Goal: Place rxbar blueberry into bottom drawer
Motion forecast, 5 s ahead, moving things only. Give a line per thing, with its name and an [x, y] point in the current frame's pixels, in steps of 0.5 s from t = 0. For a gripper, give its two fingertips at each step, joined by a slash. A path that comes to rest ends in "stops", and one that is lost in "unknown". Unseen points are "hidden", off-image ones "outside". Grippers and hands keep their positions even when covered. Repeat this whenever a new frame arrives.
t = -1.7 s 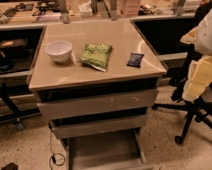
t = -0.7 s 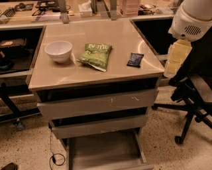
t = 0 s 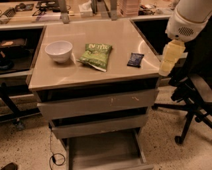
robot gripper with yellow fingers: [163, 74]/[167, 32] [151, 70]/[155, 36] [143, 67]/[147, 38] [137, 66]/[142, 39] [135, 66]/[140, 41] [135, 67]/[139, 42] [134, 68]/[139, 44] [134, 69]/[138, 46] [134, 70]/[139, 48] stops

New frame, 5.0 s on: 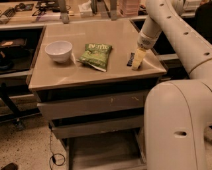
dark blue RXBAR blueberry bar: [135, 60] [135, 60] [135, 60] [135, 59] [134, 59] [134, 59] [135, 59] [137, 61] [139, 69] [140, 78] [142, 88]
robot gripper with yellow fingers: [134, 69]/[139, 48] [134, 69]/[139, 49] [134, 68]/[138, 51] [134, 67]/[137, 53] [133, 65]/[136, 55] [133, 64]/[135, 57] [134, 66]/[136, 59] [136, 68]/[137, 60] [137, 76]/[139, 68] [139, 86]/[140, 77] [140, 96]/[141, 87]

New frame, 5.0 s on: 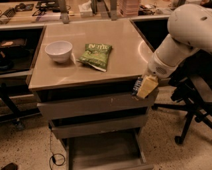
dark blue RXBAR blueberry bar: [142, 88] [138, 100] [135, 111] [130, 122] [126, 127] [124, 132] [120, 138] [118, 144] [115, 147] [113, 148] [111, 151]
robot gripper with yellow fingers: [140, 96]/[141, 87] [137, 108]/[138, 99] [134, 120]/[135, 111] [129, 130]/[129, 122] [125, 135]/[125, 127] [122, 139]/[123, 132] [119, 145]/[119, 139] [117, 150]/[117, 144] [113, 152]/[113, 146] [111, 154]/[111, 148] [109, 156]/[109, 151]

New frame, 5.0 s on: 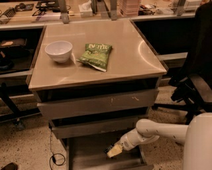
dark blue RXBAR blueberry bar: [111, 151] [106, 155] [104, 157] [103, 159] [102, 160] [102, 158] [102, 158] [101, 157] [100, 155] stops
robot gripper with yellow fingers: [109, 156]/[109, 151] [104, 160]/[104, 154] [102, 162]/[102, 157] [101, 163]/[101, 158] [99, 164]/[100, 159] [100, 162]/[100, 158] [99, 162]/[99, 157] [98, 161]/[99, 157] [98, 158]/[98, 154] stops

